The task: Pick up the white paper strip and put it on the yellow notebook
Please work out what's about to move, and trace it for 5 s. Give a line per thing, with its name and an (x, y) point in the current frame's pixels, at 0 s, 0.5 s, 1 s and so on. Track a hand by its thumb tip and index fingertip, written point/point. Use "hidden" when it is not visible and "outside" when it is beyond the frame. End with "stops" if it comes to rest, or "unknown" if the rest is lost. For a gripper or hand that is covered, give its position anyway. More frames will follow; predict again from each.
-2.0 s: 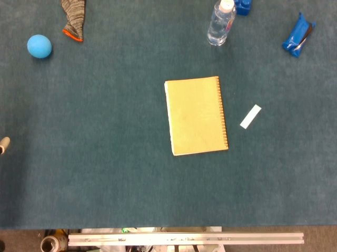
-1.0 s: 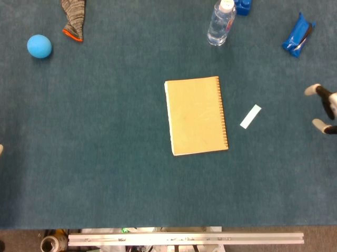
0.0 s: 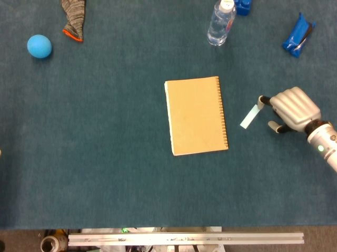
white paper strip: (251, 117) (252, 117) (254, 115) (255, 116) (256, 113) (256, 113) (257, 110) (256, 107) (255, 104) (254, 101) (253, 100)
right robot hand: (270, 123)/(260, 107) (264, 121)/(255, 106) (260, 120)/(251, 106) (260, 122)/(251, 105) (263, 121)/(254, 102) (266, 122)/(257, 101) (265, 121)/(256, 100) (261, 118)/(253, 98) (256, 111)/(251, 97) (254, 106)/(251, 98) (253, 106)/(252, 101)

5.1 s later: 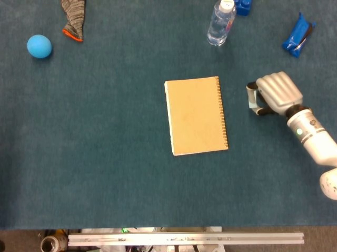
white paper strip: (253, 100) (221, 106) (205, 120) stops
right robot hand: (253, 107)/(252, 102) (221, 114)/(220, 109) (206, 127)/(204, 122) (206, 127)/(203, 122) (207, 127)/(200, 118) (209, 127)/(202, 117) (210, 128)/(202, 118) (213, 125)/(206, 108) (214, 119)/(208, 105) (213, 114)/(208, 109) (210, 117)/(206, 114)

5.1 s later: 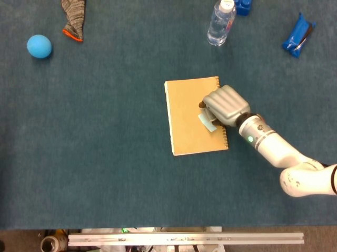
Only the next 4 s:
right robot hand: (210, 118)/(206, 115) (207, 119)/(203, 115) (207, 120)/(203, 118) (209, 120)/(203, 118) (208, 120)/(203, 117) (207, 119)/(203, 116) (209, 116)/(203, 113) (237, 100)/(231, 95) (276, 80)/(271, 72)

